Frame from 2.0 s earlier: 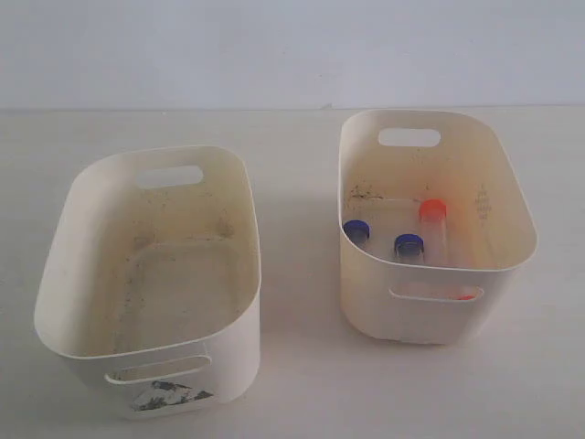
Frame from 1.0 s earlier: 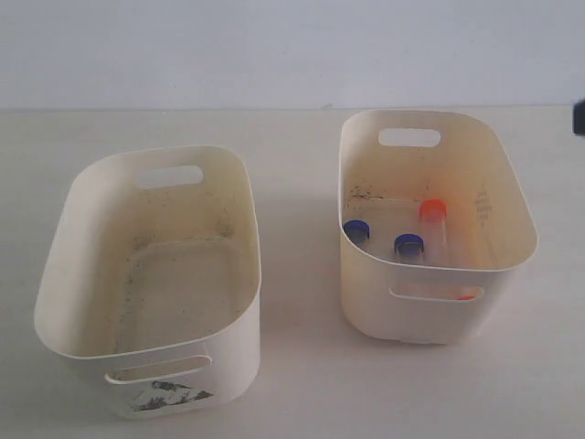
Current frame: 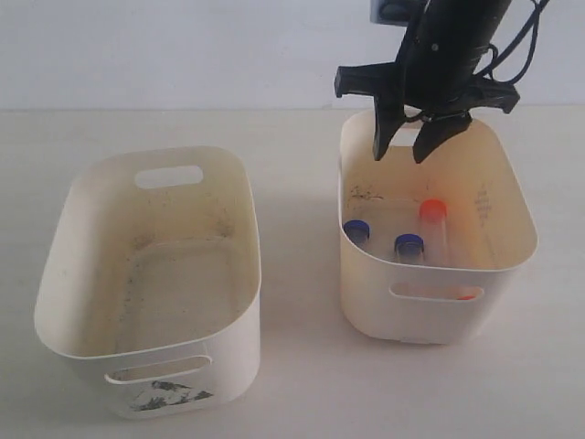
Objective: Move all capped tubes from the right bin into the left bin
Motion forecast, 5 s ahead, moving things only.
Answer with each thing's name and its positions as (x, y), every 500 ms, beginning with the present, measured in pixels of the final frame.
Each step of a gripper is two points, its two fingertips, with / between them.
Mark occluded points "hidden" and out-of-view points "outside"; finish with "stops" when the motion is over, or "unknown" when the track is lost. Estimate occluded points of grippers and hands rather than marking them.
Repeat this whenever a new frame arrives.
clear tube with blue cap: (409, 263) (409, 263) (409, 263) (409, 263) (409, 263) (407, 246) (408, 209) (295, 133) (204, 244) (139, 316) (139, 316)
robot's right gripper: (373, 151)/(414, 154) (390, 211)/(431, 212) (384, 213)/(444, 215) (385, 234)/(444, 235) (381, 256)/(439, 258) (387, 276)/(422, 278) (388, 257)/(416, 258) (266, 101)/(298, 111) (139, 193)/(200, 197) (287, 93)/(329, 97) (401, 159)/(444, 162)

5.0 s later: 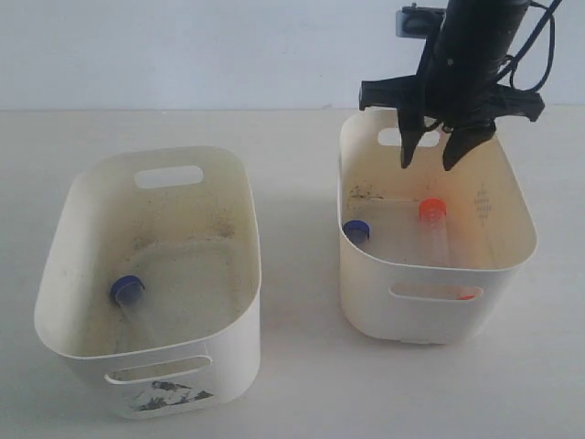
clear tube with orange cap: (434, 236) (434, 236) (434, 236) (434, 236) (434, 236) (434, 236) (332, 210) (230, 184) (183, 263) (162, 282) (155, 285)
robot's right gripper: (401, 159)/(444, 162) (381, 183)/(451, 185) (384, 205)/(452, 207) (390, 218)/(457, 217) (389, 243)/(454, 237) (409, 250)/(454, 244) (411, 236)/(439, 233) (283, 130)/(316, 131) (133, 221)/(217, 213) (282, 92)/(340, 96) (360, 151)/(396, 151)

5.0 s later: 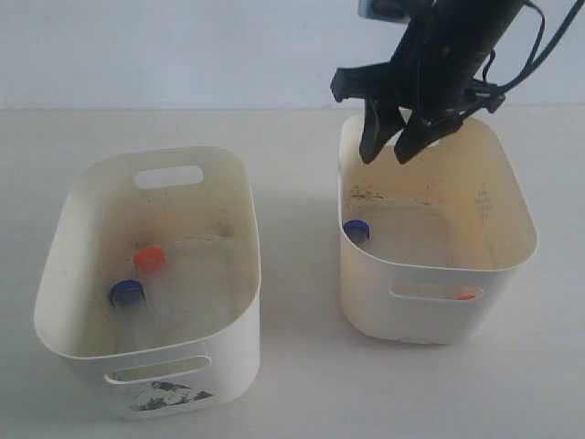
robot's right gripper: (360, 151)/(396, 151) (350, 208)/(384, 211) (343, 232)/(399, 238) (341, 240)/(395, 247) (342, 208)/(395, 217) (361, 224)/(415, 236) (363, 240)/(419, 254) (350, 230)/(407, 242) (355, 247)/(417, 258) (354, 258)/(415, 270) (358, 263)/(384, 271)

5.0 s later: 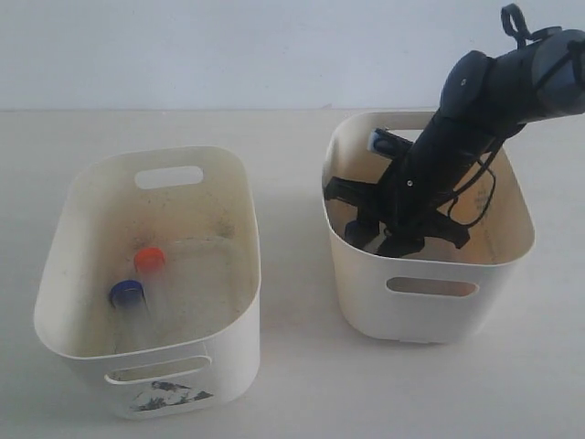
clear tube with blue cap: (357, 250) (369, 246) (359, 247) (355, 248) (354, 249) (375, 247) (410, 245) (386, 161) (272, 243) (200, 292) (192, 292)
robot's right gripper: (358, 263)/(384, 271) (401, 251)/(402, 251) (370, 216)/(406, 223) (353, 250)/(419, 262) (350, 267)/(416, 278) (379, 273)/(409, 277) (386, 249)/(412, 250) (331, 105)/(359, 108) (123, 200)/(196, 198) (293, 109)/(324, 108) (365, 138)/(395, 134)

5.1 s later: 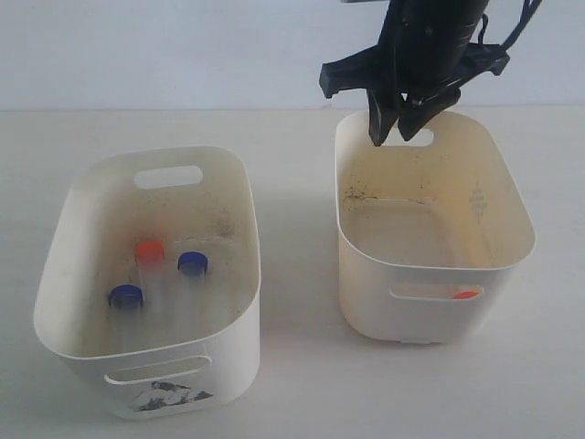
robot's right gripper: (370, 137)/(400, 132) (393, 152)/(422, 143) (402, 147)/(431, 138) (429, 201)/(461, 196) (393, 215)/(460, 216) (403, 236)/(469, 232) (402, 242)/(467, 237) (389, 259)/(469, 242) (402, 255)/(481, 237) (405, 278)/(480, 258) (416, 289)/(467, 275)

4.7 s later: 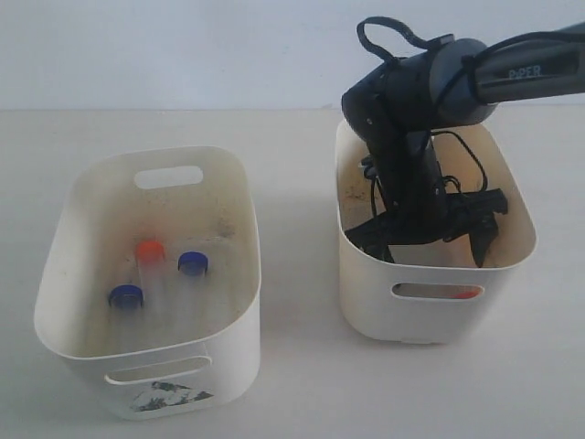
clear tube with orange cap: (461, 277) (461, 277) (461, 277) (461, 277) (461, 277) (461, 277) (461, 277) (461, 277) (457, 277) (449, 274) (445, 244)
robot's right gripper: (403, 284)/(479, 264) (441, 290)/(471, 280) (444, 287)/(469, 278) (432, 252)/(432, 252) (412, 261)/(461, 250) (411, 280)/(474, 265) (421, 290)/(472, 276) (435, 291)/(475, 279) (440, 290)/(476, 279) (443, 289)/(473, 281) (429, 252)/(460, 246)

